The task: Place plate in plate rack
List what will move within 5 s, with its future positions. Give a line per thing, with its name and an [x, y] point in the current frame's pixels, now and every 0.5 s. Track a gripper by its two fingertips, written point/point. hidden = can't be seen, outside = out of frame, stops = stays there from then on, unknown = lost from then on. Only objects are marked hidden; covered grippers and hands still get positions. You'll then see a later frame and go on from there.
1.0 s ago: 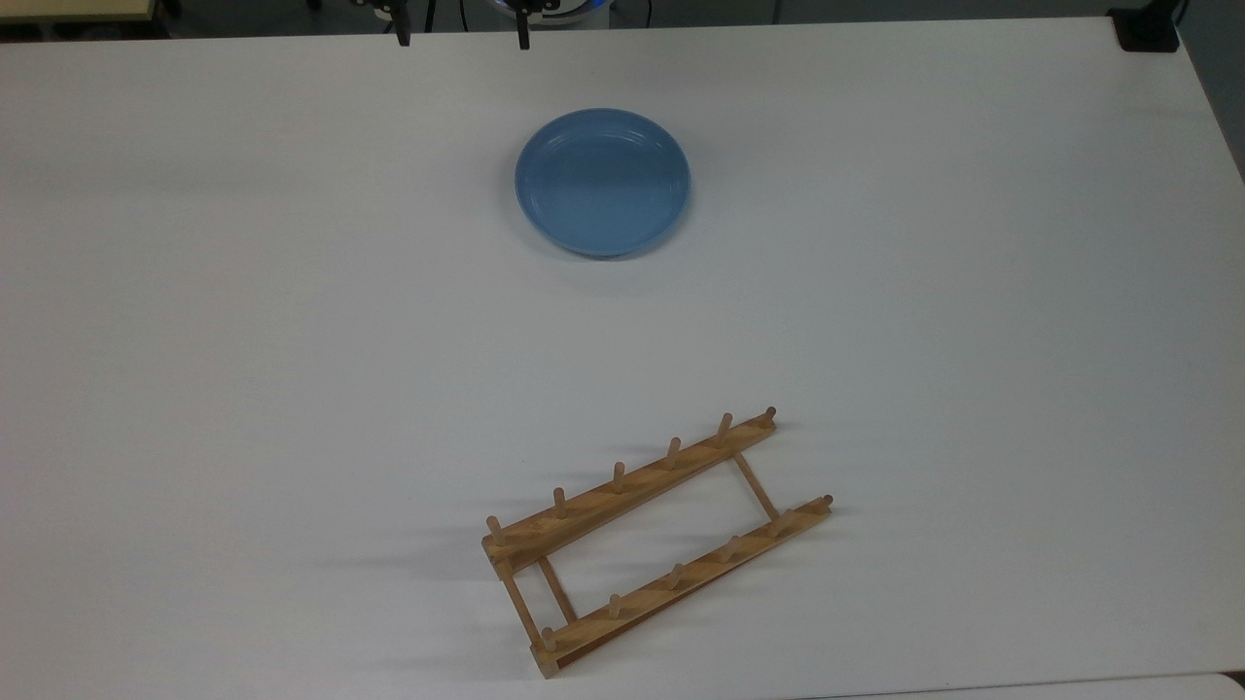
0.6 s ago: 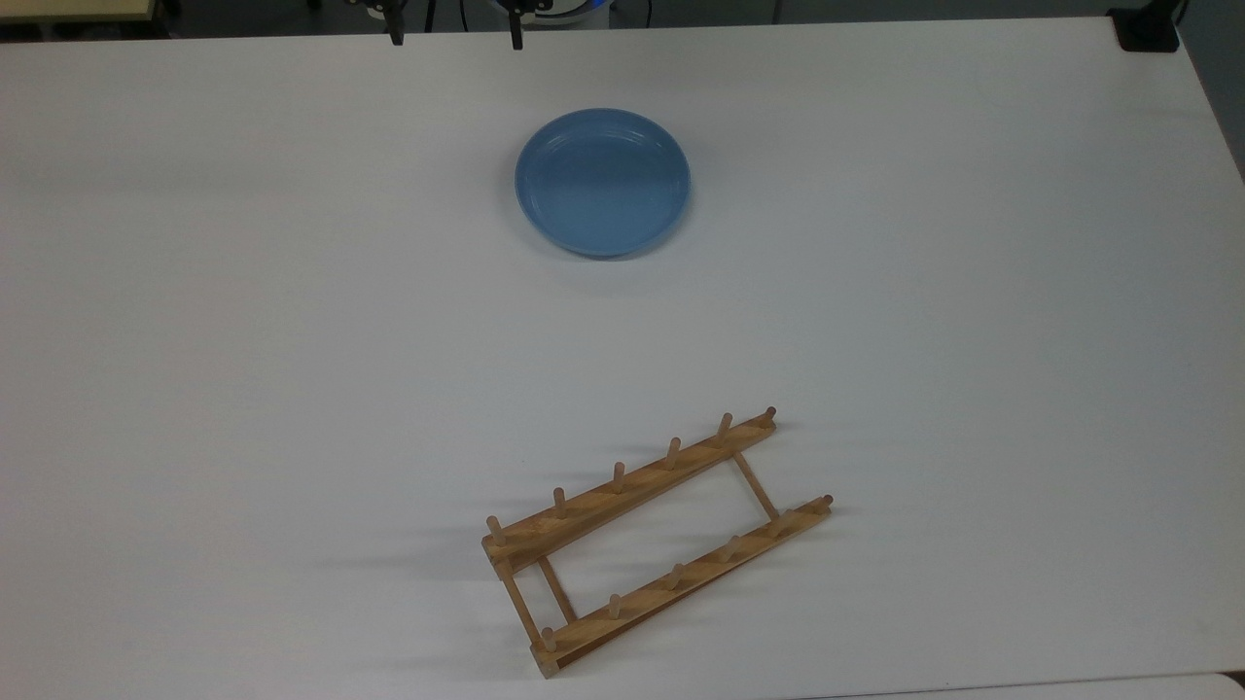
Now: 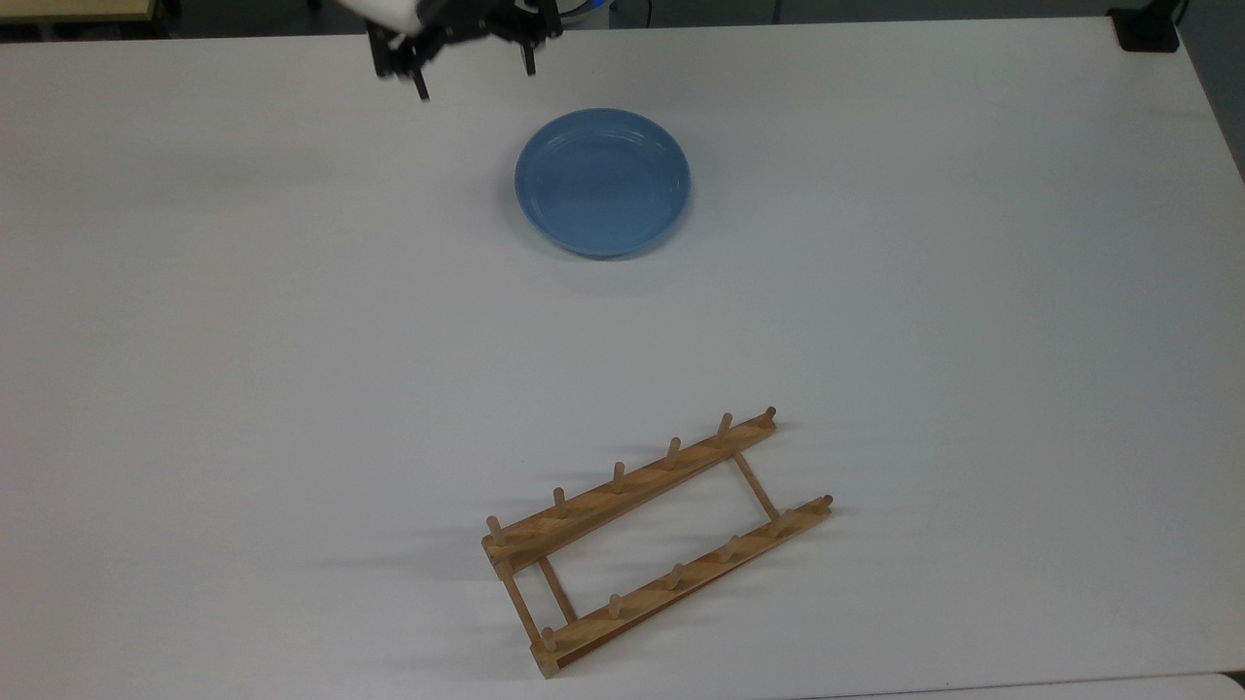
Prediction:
blue plate: [603, 183] [603, 183] [606, 183] [604, 194] [603, 192] [600, 267] [590, 360] [613, 412] [659, 456] [679, 486] [683, 495]
gripper: [427, 90]/[525, 71] [464, 195]/[528, 164] [523, 230]/[549, 217] [527, 227]/[530, 226] [505, 216]/[509, 214] [487, 220]/[492, 220] [475, 277]/[480, 279] [518, 312]/[523, 315] [583, 351]/[588, 354] [589, 382]/[594, 386] [615, 408]/[621, 412]

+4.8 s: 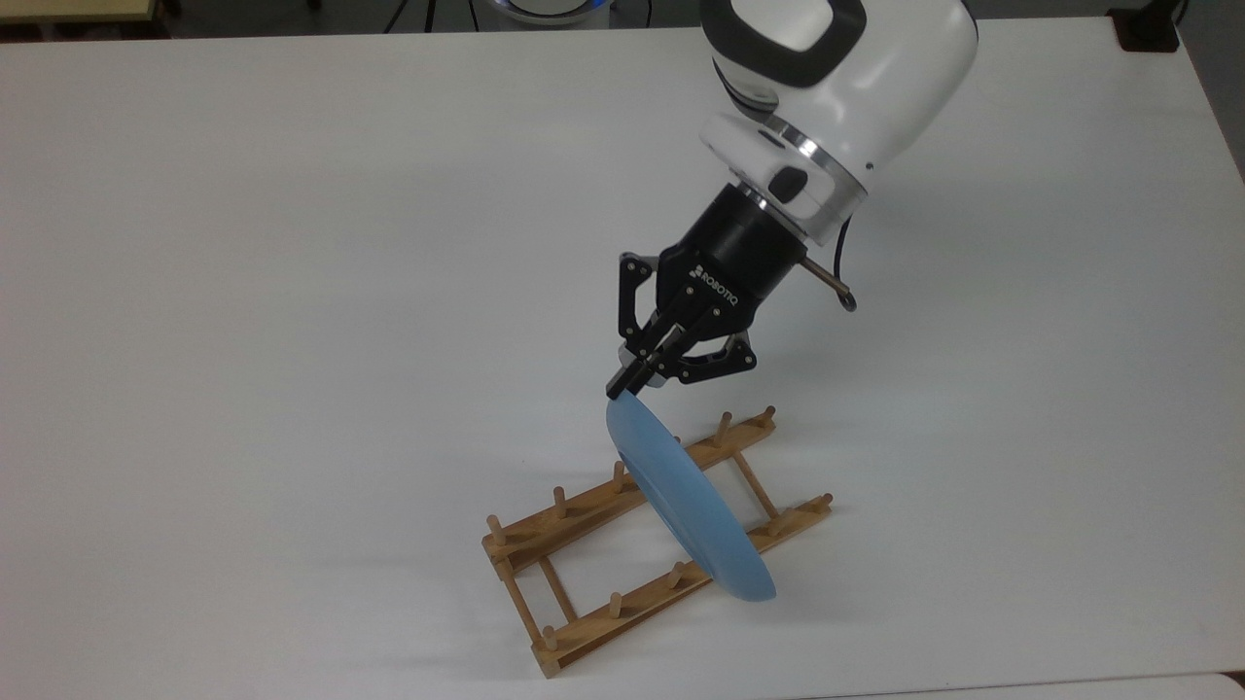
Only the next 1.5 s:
gripper: [612, 400]/[616, 403] [601, 400]/[636, 427] [594, 326]/[689, 397] [608, 223]/[717, 261]

